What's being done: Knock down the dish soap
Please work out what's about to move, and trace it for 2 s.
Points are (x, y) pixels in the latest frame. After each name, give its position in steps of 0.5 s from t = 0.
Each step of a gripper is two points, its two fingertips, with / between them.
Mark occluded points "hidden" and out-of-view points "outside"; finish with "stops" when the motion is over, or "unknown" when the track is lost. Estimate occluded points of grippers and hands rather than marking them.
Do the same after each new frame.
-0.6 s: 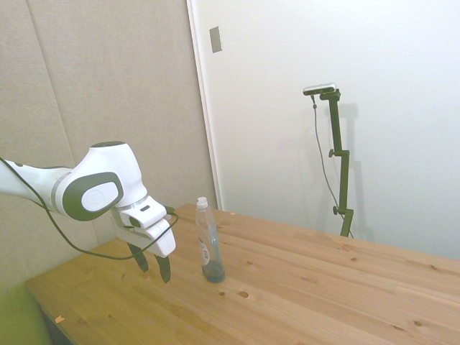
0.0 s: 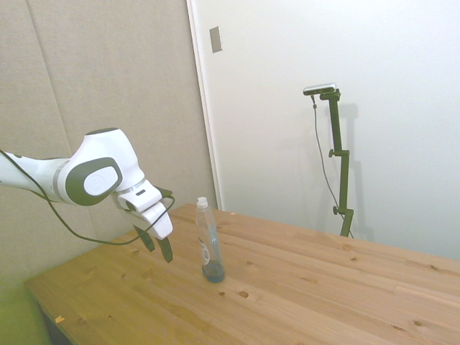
clear dish soap bottle: (209, 243) (209, 243) (211, 242) (225, 242) (257, 248)
robot gripper: (152, 251)/(169, 262) (169, 242)/(178, 249) (186, 243)/(189, 245) (215, 229)/(217, 230) (246, 216)/(248, 217)

